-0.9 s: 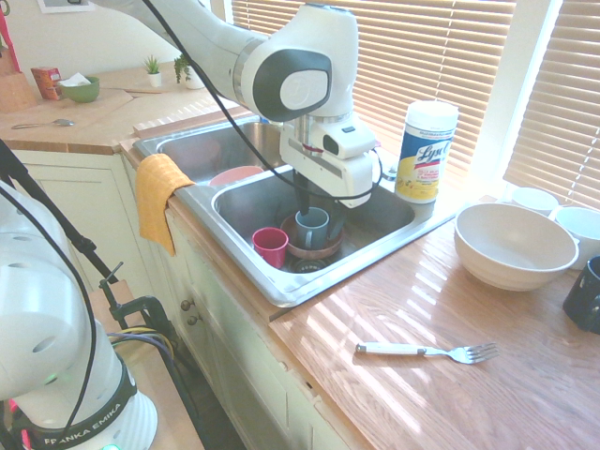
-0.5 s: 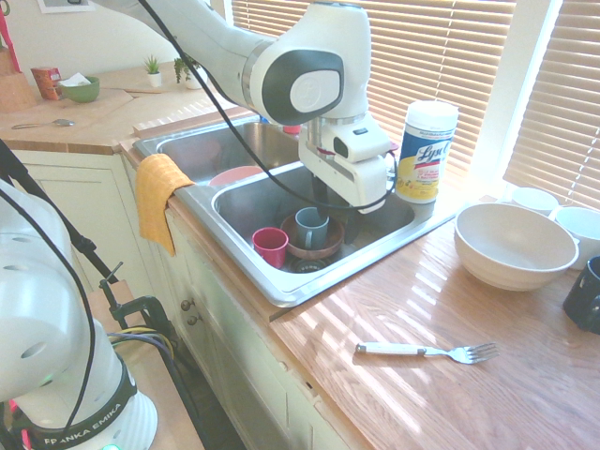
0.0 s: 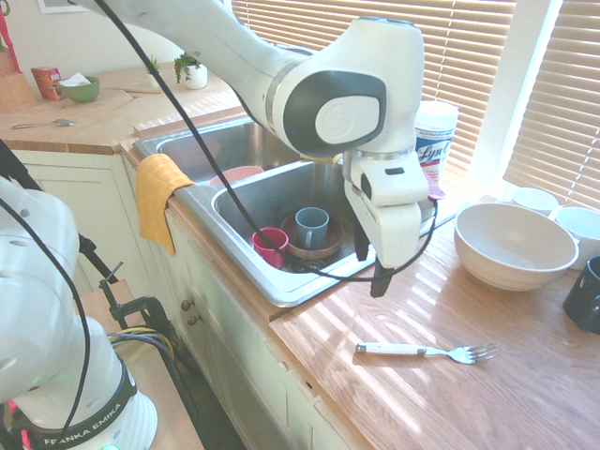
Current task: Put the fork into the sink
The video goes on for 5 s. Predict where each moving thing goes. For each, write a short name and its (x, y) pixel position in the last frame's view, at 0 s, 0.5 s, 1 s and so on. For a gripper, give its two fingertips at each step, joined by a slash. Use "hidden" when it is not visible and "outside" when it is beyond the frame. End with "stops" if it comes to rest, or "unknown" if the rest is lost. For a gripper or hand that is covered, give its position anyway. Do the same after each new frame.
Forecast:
white-handled fork: (427, 352) (427, 352) (427, 352) (428, 351) (429, 346) (426, 334) (435, 228) (388, 225) (332, 238) (324, 256) (327, 261)
gripper: (379, 287)/(364, 255) (380, 352)/(372, 310) (385, 355)/(376, 313) (394, 353)/(385, 313) (396, 344)/(392, 323) (395, 333)/(394, 327) (418, 256)/(417, 254) (316, 161)/(315, 160) (318, 235)/(317, 235) (315, 258)/(314, 257) (320, 264)/(319, 263)

